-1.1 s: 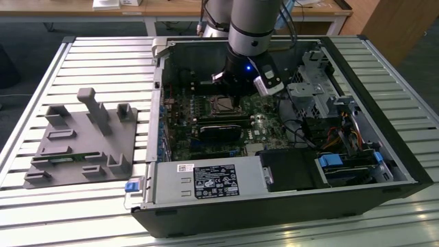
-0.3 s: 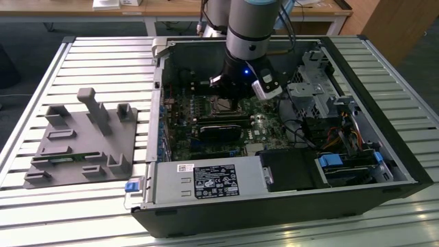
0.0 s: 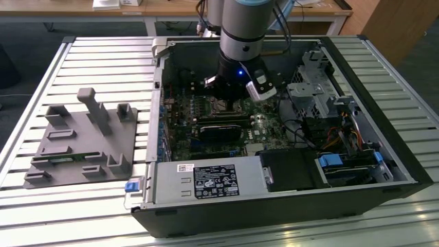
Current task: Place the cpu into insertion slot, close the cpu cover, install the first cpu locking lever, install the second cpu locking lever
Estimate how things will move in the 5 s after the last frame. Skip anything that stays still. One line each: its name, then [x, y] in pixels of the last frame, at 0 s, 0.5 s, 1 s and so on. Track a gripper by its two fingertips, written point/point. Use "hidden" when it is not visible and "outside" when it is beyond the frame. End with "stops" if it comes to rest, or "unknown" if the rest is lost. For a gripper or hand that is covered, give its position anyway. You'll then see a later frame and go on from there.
gripper: [229, 111]/[229, 111] [224, 112]/[224, 112] [224, 112]/[223, 112] [223, 112]/[222, 112] [219, 113]/[219, 113] [218, 115]/[218, 115] [218, 116]/[217, 116] [217, 116]/[217, 116] [217, 118]/[216, 118] stops

